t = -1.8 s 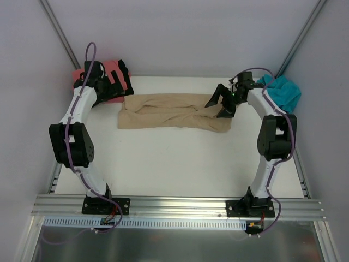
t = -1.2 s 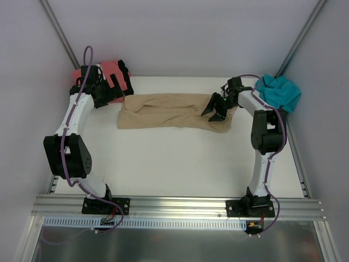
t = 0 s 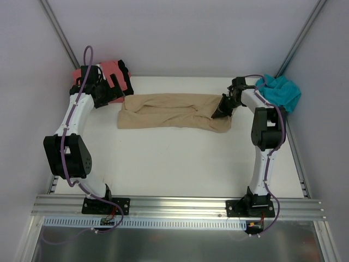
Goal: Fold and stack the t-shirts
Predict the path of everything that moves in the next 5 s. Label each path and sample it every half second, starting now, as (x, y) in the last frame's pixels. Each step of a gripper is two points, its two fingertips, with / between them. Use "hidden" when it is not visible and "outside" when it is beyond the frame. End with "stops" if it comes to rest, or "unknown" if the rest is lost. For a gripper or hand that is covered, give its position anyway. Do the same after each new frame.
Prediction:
robot's left gripper: (108, 103)/(124, 95) (108, 103)/(124, 96) (109, 106)/(125, 98) (110, 108)/(126, 101) (112, 110)/(129, 103) stops
robot's right gripper: (212, 117)/(212, 117) (213, 100)/(213, 100) (206, 96)/(215, 106) (207, 87)/(216, 98) (202, 88)/(212, 99) (201, 93)/(211, 103) (205, 95)/(214, 106) (203, 91)/(213, 102) (199, 90)/(207, 101) (196, 85)/(204, 97) (192, 84)/(196, 96)

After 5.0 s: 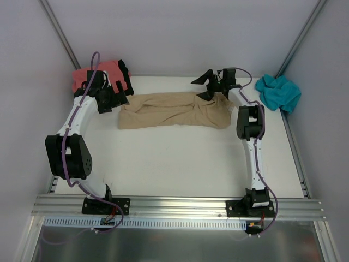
tan t-shirt: (177, 110) (177, 109) (177, 109) (177, 110) (182, 110) (194, 111) (202, 111) stops
robot's left gripper: (112, 110)/(129, 103) (114, 109)/(130, 103) (118, 109)/(134, 103) (121, 106)/(136, 100) (120, 109)/(135, 103) (122, 109)/(137, 103) (161, 124)/(175, 131) (150, 114)/(162, 128) (157, 121)/(166, 134) (154, 120)/(164, 132) (155, 128)/(166, 138)
robot's right gripper: (191, 84)/(196, 96) (197, 82)/(203, 93) (215, 75)/(226, 84) (200, 116)/(212, 123) (212, 116)/(227, 122) (240, 100)/(254, 108) (227, 97)/(239, 107) (221, 110)/(232, 123) (221, 114)/(233, 126) (223, 111)/(235, 123) (223, 110)/(235, 122)

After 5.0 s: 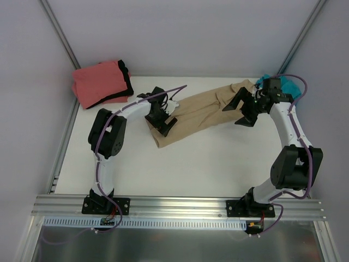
tan t-shirt: (202, 112) (199, 128) (197, 144) (191, 151) (191, 148) (192, 131) (189, 127) stops
robot's left gripper: (155, 128)/(166, 138) (162, 155)/(173, 165) (162, 190)/(174, 196) (188, 143)/(202, 152) (179, 116)/(194, 125) (168, 111)/(185, 118) (168, 113)/(184, 118) (161, 130)/(176, 129) (163, 155)/(175, 147) (167, 172)/(179, 164) (180, 177)/(192, 169)
robot's right gripper: (223, 110)/(235, 122) (224, 103)/(236, 116) (222, 106)/(233, 118) (218, 112)/(231, 124) (209, 109)/(221, 119) (198, 87)/(206, 97) (190, 82)/(195, 94) (212, 73)/(223, 81) (213, 149)/(226, 158) (212, 153)/(225, 163) (210, 157)/(220, 166)

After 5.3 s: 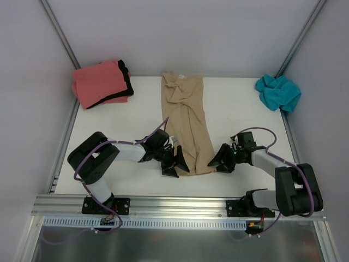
tan t-shirt: (188, 127) (188, 127) (188, 131) (188, 136) (188, 129) (187, 124) stops
robot's left gripper: (179, 175)/(188, 170) (177, 176)/(177, 176) (173, 178)/(174, 178) (173, 190)/(173, 189) (182, 165)/(182, 165) (167, 147)/(167, 147) (171, 127)/(178, 123) (157, 122)/(172, 115) (156, 153)/(170, 145) (158, 153)/(171, 145) (166, 151)/(167, 151)
robot's right gripper: (208, 164)/(213, 169) (210, 168)/(211, 169) (212, 175)/(212, 175) (214, 188)/(214, 189) (211, 159)/(212, 159) (206, 139)/(206, 140) (196, 117)/(204, 124) (201, 102)/(213, 111) (203, 142)/(216, 152) (202, 144)/(213, 152) (201, 149)/(202, 150)

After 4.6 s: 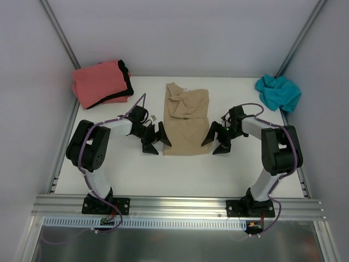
tan t-shirt: (187, 121) (187, 122) (187, 124) (187, 135) (188, 138) (189, 135) (190, 132) (191, 129) stops
robot's left gripper: (159, 153)/(171, 145) (167, 151)/(167, 151) (165, 153)/(165, 152) (161, 167)/(161, 166) (164, 164)/(164, 164) (173, 139)/(173, 139) (168, 127)/(168, 127) (171, 117)/(176, 112) (155, 114)/(165, 103) (170, 116)/(177, 102) (171, 119)/(179, 106)
robot's right gripper: (202, 145)/(213, 153) (201, 149)/(202, 150) (201, 152)/(202, 152) (204, 171)/(205, 172) (205, 169)/(205, 169) (203, 143)/(204, 143) (210, 132)/(210, 133) (207, 121)/(210, 124) (210, 97)/(220, 108) (196, 102)/(207, 112) (201, 103)/(214, 114)

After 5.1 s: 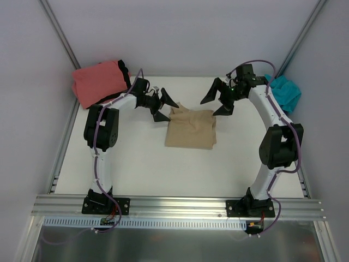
tan t-shirt: (191, 128) (191, 128) (191, 126) (190, 125) (191, 122) (192, 119) stops
robot's left gripper: (171, 119)/(179, 107) (173, 119)/(177, 113) (175, 112)/(176, 111) (177, 108)/(178, 107) (176, 110)/(178, 108) (168, 112)/(176, 99) (164, 98)/(174, 88) (180, 112)/(195, 112) (179, 110)/(194, 112) (183, 101)/(198, 103) (182, 104)/(197, 105)
robot's right gripper: (201, 103)/(214, 114) (202, 105)/(215, 115) (202, 105)/(215, 116) (200, 108)/(212, 118) (194, 106)/(204, 118) (195, 103)/(206, 113) (204, 98)/(215, 107) (208, 99)/(222, 106) (210, 106)/(224, 114) stops

